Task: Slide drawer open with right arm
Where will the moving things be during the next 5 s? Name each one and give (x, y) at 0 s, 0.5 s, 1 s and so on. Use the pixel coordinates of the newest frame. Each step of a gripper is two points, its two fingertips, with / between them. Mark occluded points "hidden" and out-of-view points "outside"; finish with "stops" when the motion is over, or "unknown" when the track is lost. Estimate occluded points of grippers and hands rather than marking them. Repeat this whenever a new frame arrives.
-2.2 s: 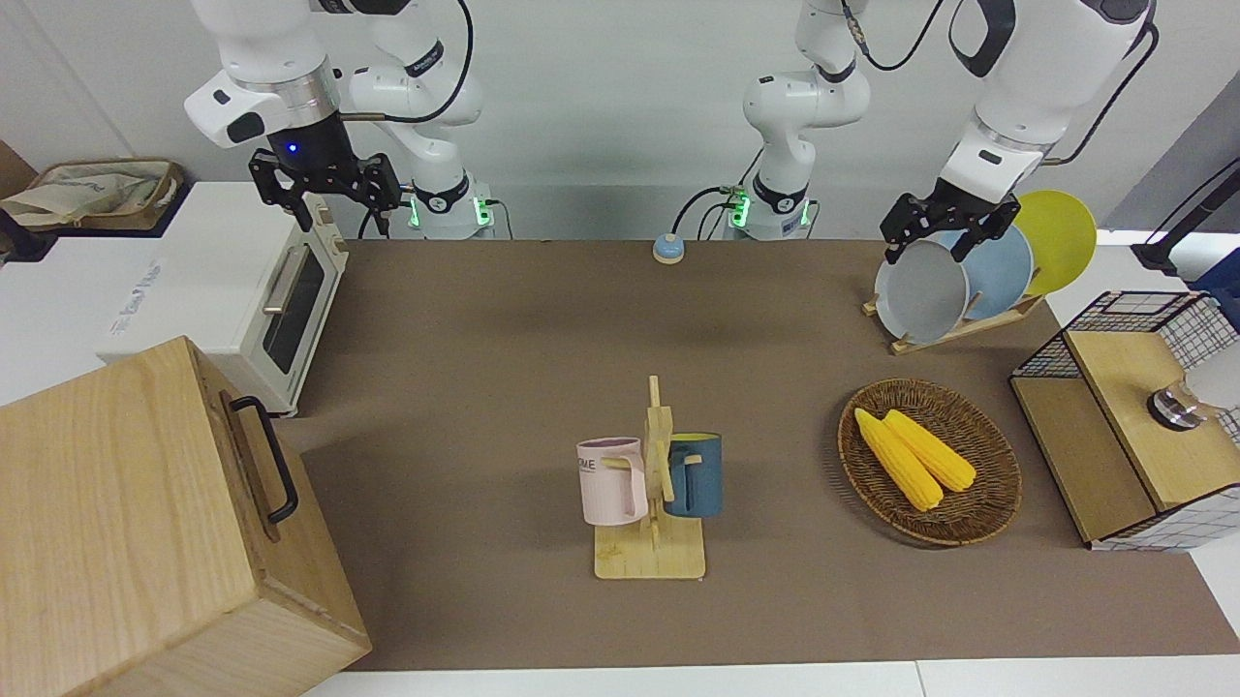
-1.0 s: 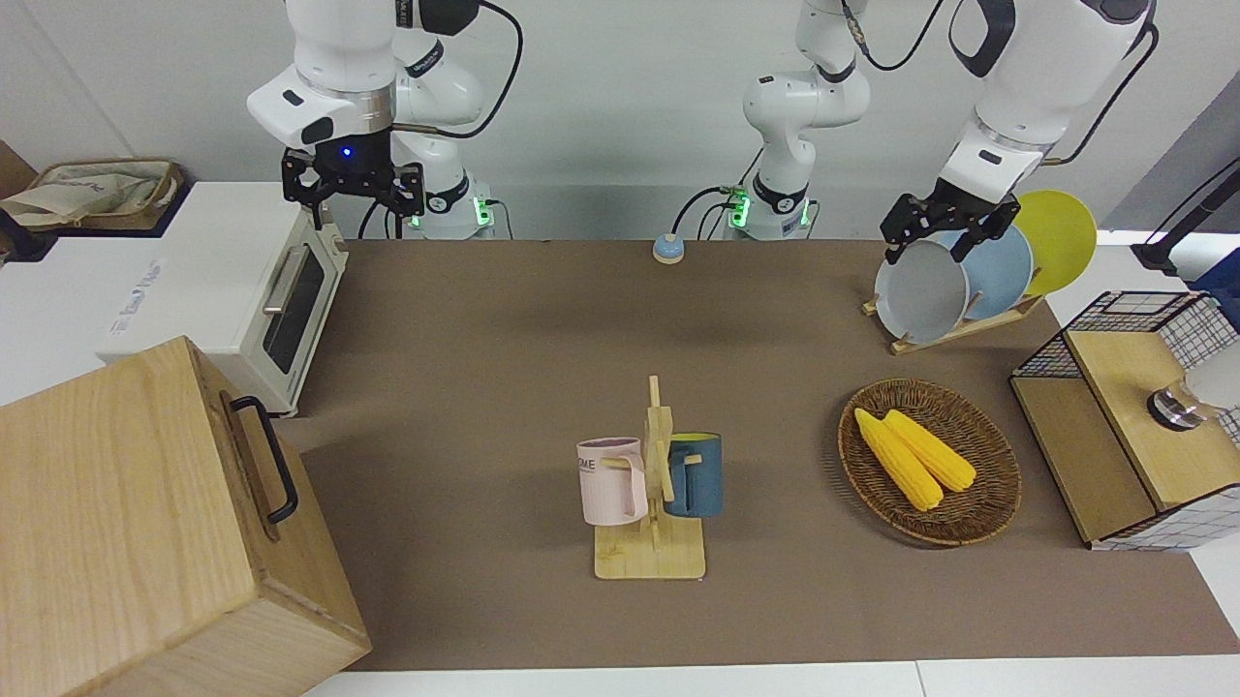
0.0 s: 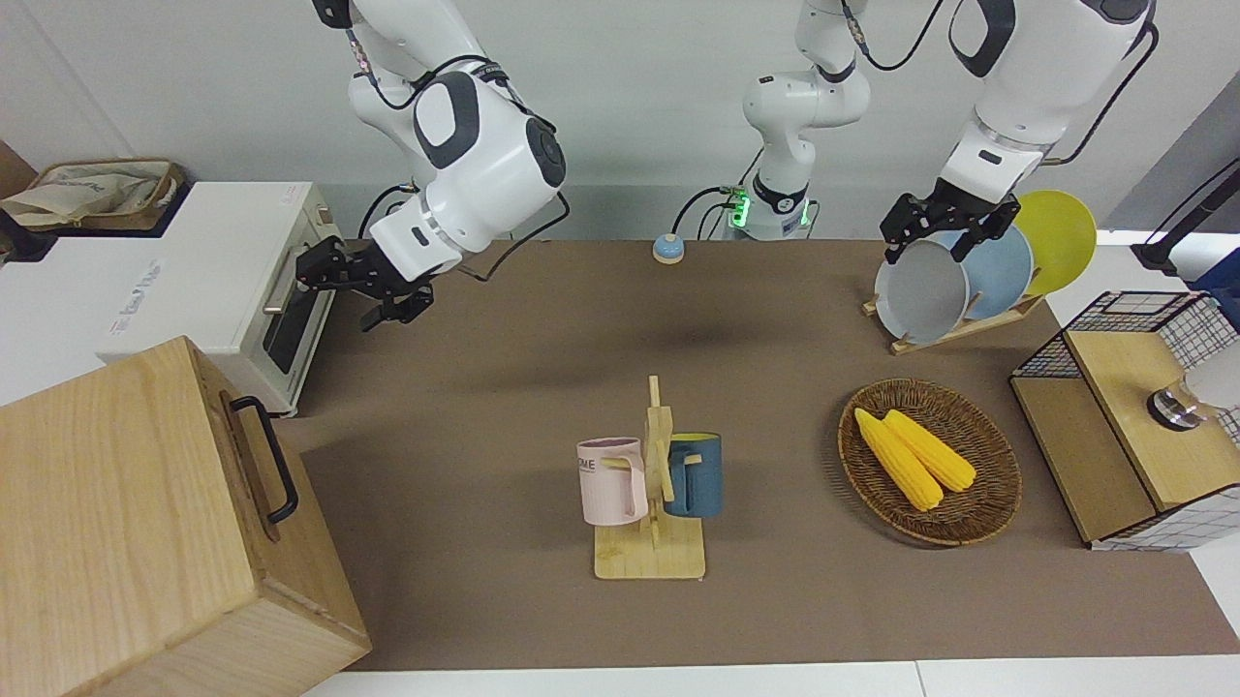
robot's right gripper: (297, 301)/(360, 325) (296, 323)/(351, 351) (286, 344)/(335, 373) (269, 375)/(314, 403) (258, 396)/(301, 425) (255, 417)/(296, 446) (222, 431)/(261, 458) (218, 433)/(251, 457) (227, 422)/(260, 448) (233, 430)/(257, 448) (247, 442)/(255, 448)

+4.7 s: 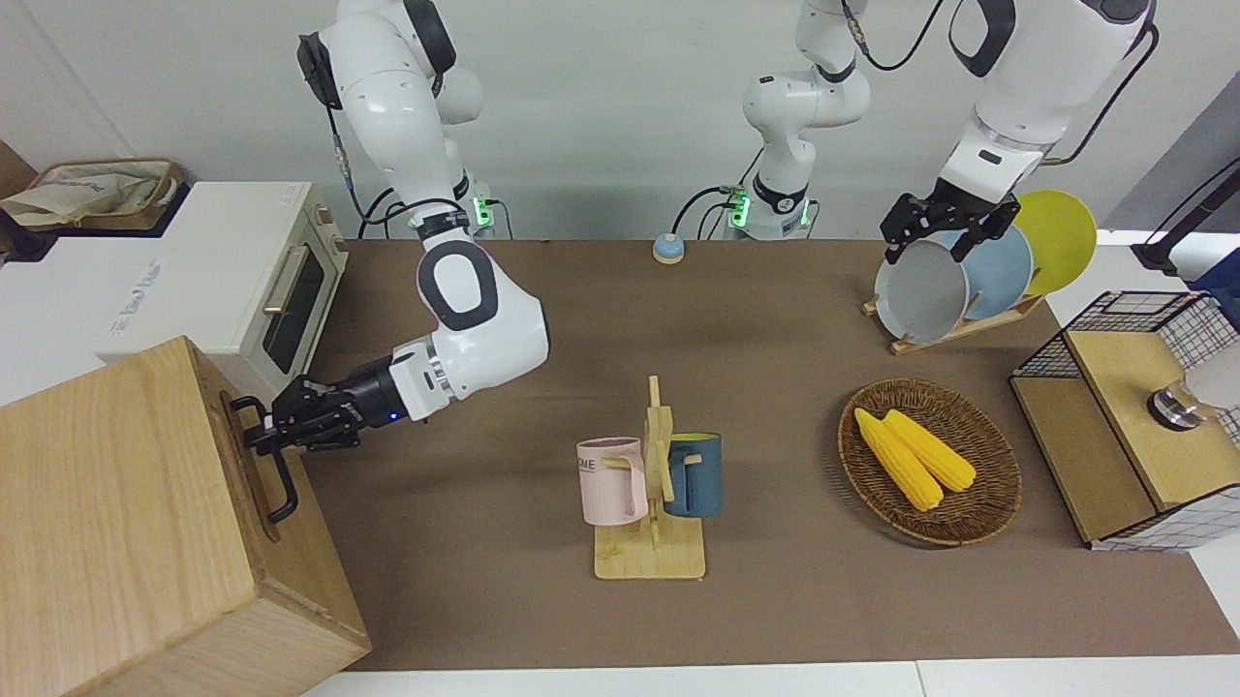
wooden drawer with black handle: (155, 530) (161, 528) (185, 516) (214, 501) (241, 487) (268, 473) (295, 459) (315, 447) (329, 436) (344, 426) (351, 423)
small green packet: hidden hidden (213, 476) (230, 468) (258, 453) (287, 439) (316, 423) (337, 410) (352, 398) (367, 387) (375, 384)
robot's right gripper: (245, 441)/(255, 449) (250, 441)/(258, 447) (274, 429)/(282, 435) (307, 413)/(315, 419) (340, 396)/(346, 402) (366, 382)/(372, 388) (395, 366)/(401, 372) (418, 351)/(423, 358) (436, 337)/(441, 343) (445, 331)/(449, 337) (453, 322)/(458, 329)

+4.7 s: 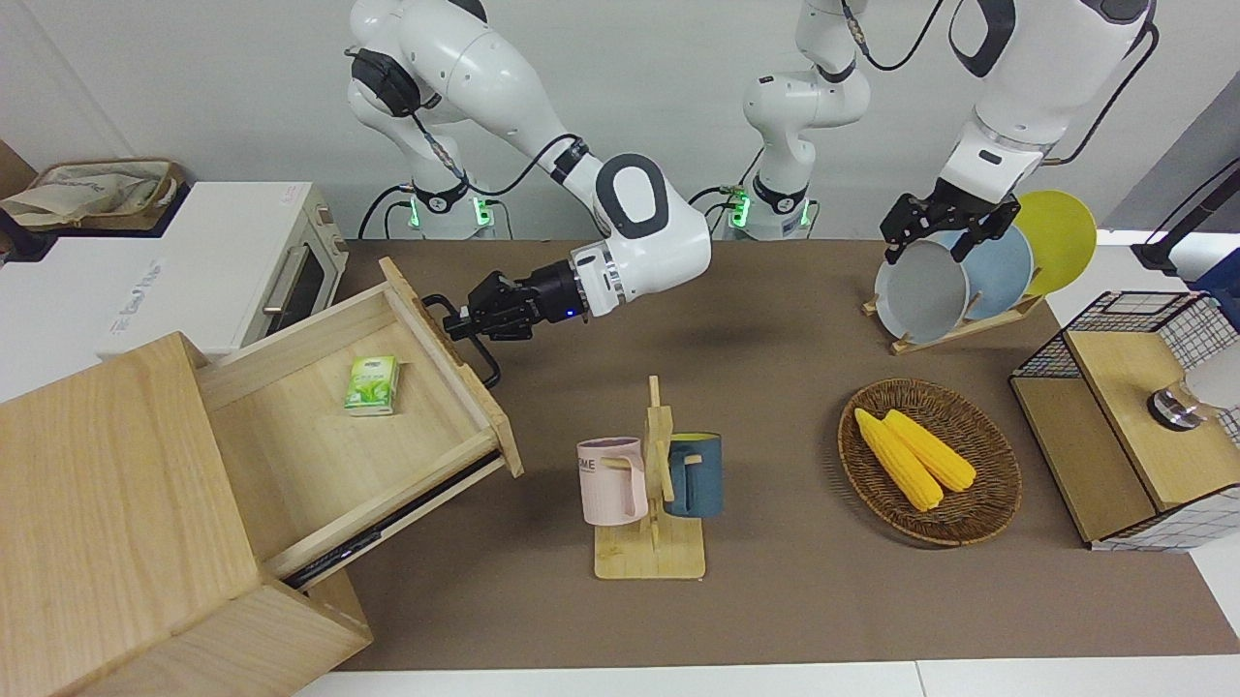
robot's right gripper: (446, 327)/(451, 333) (453, 315)/(459, 323) (447, 281)/(468, 314) (443, 270)/(466, 308) (442, 265)/(474, 300) (411, 251)/(466, 279) (354, 234)/(427, 253) (306, 201)/(383, 214) (300, 195)/(373, 206) (302, 201)/(370, 207) (301, 209)/(367, 213)

